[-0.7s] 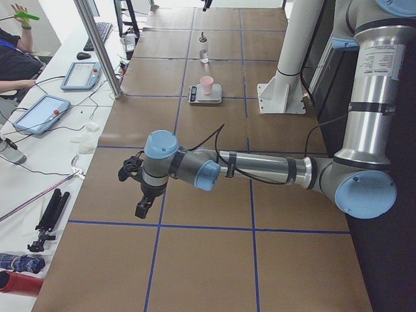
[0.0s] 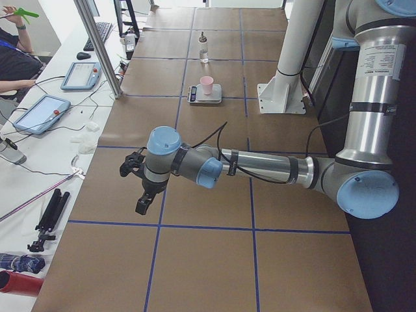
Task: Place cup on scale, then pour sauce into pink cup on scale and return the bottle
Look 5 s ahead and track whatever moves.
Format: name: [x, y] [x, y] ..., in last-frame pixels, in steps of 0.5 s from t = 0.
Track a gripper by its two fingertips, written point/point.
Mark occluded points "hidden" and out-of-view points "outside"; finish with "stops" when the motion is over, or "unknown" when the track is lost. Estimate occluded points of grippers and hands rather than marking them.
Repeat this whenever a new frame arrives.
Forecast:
robot's left gripper: [143, 213]/[157, 194] [161, 226]/[172, 205] [171, 233]/[180, 211] [179, 242]/[188, 219] [179, 242]/[188, 218] [178, 241]/[188, 217] [177, 240]/[183, 216] stops
robot's right gripper: [204, 3]/outside [207, 7]/[205, 3] [208, 10]/[206, 5] [208, 10]/[206, 5] [209, 9]/[209, 4] [211, 8]/[211, 3] [211, 7]/[211, 3] [211, 7]/[211, 3] stops

